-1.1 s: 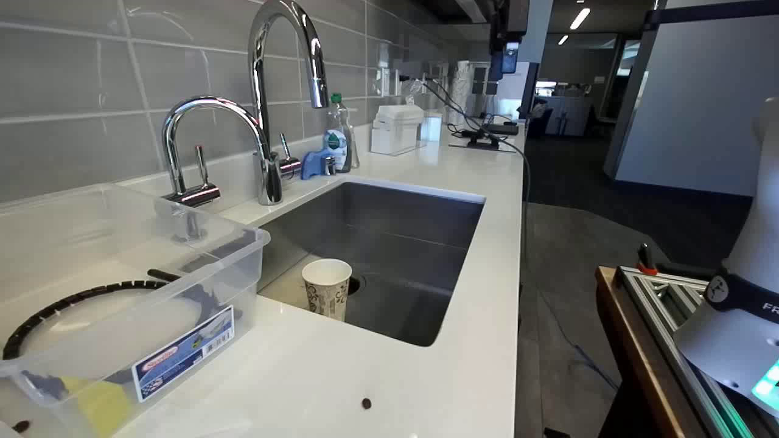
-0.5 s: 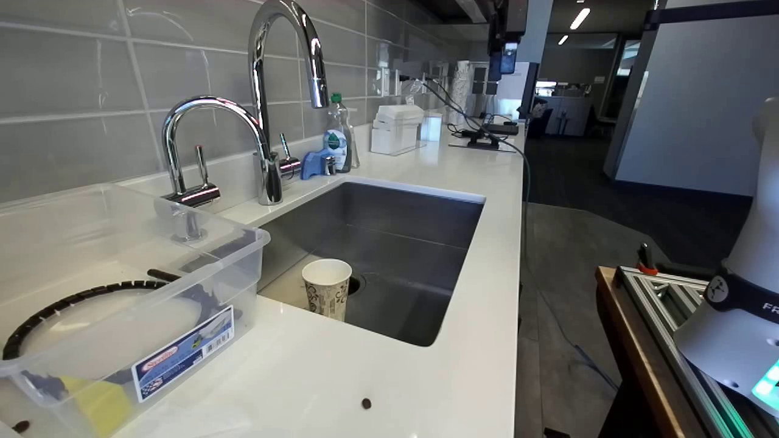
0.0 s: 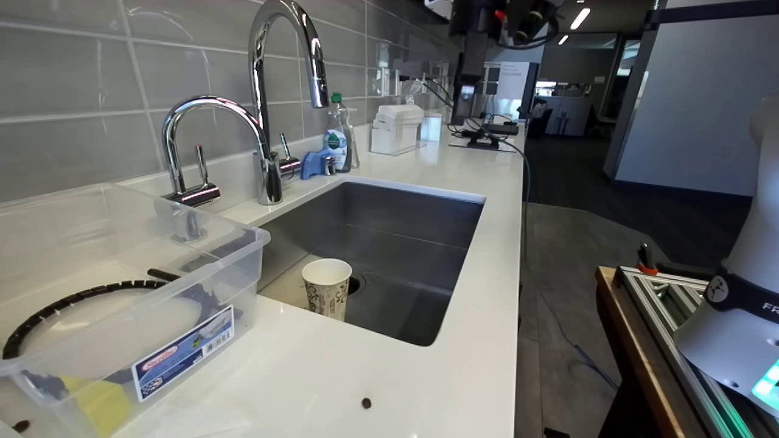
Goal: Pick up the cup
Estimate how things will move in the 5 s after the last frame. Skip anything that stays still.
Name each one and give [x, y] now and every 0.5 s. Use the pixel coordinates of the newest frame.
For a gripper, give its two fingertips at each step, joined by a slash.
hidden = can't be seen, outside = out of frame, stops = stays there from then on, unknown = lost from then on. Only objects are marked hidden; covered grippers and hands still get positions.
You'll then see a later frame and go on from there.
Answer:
gripper: [456, 126]/[462, 121] [429, 180]/[421, 187] [423, 220]/[413, 231] [416, 222]/[403, 231] [383, 236]/[359, 247] [364, 253]/[334, 264] [347, 266]/[329, 272] [342, 259]/[340, 259] stops

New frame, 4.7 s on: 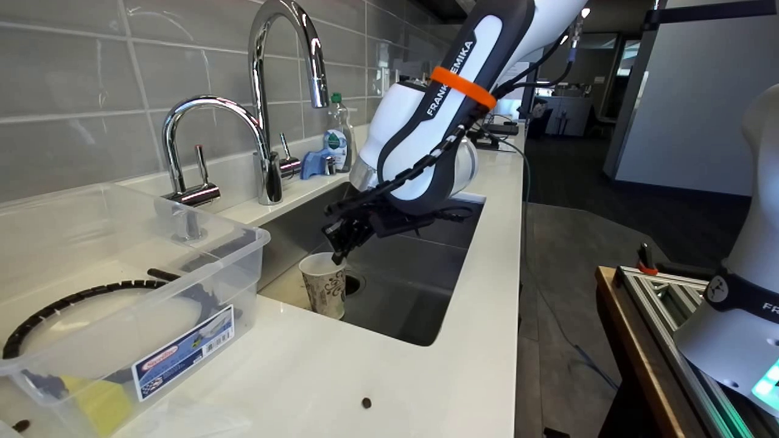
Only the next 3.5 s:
gripper: [339, 261]/[337, 261] [343, 260]/[342, 261] [348, 259]/[338, 263] [353, 242]/[327, 251] [349, 223]/[322, 232] [362, 180]/[338, 186] [399, 115]/[375, 116] [390, 39]/[358, 25]

